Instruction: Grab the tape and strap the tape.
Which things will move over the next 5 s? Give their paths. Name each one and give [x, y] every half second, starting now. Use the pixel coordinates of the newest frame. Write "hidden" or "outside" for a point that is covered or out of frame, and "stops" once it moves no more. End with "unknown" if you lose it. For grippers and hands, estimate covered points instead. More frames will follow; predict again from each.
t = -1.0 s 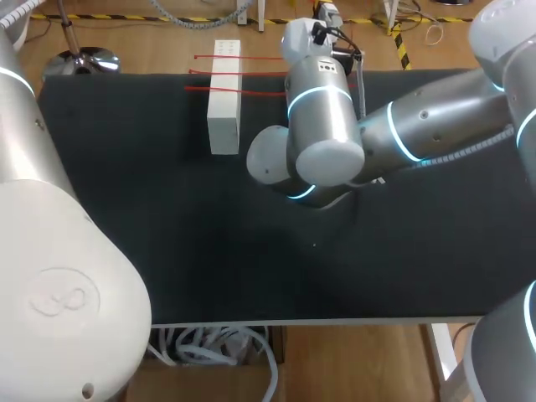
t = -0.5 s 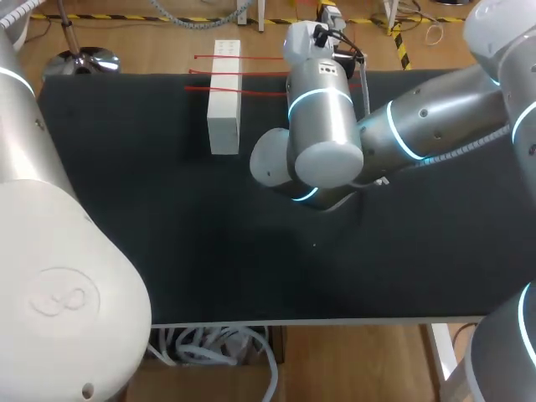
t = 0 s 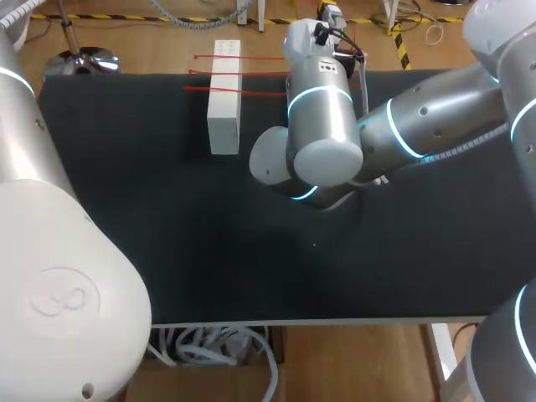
yellow and black tape: [327, 7] [328, 3] [326, 5] [324, 5] [321, 6] [319, 5] [316, 3] [313, 1] hidden hidden hidden
robot's right gripper: [324, 6] [326, 4] [322, 4] [321, 4] [318, 7] [316, 4] [313, 2] outside outside outside outside

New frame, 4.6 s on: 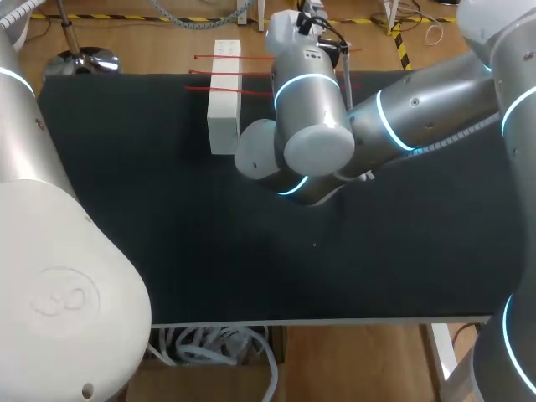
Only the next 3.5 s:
yellow and black tape: hidden hidden hidden hidden [315, 4] [344, 6] [375, 1] hidden
robot's right gripper: outside outside outside [306, 0] [309, 3] [336, 5] outside outside

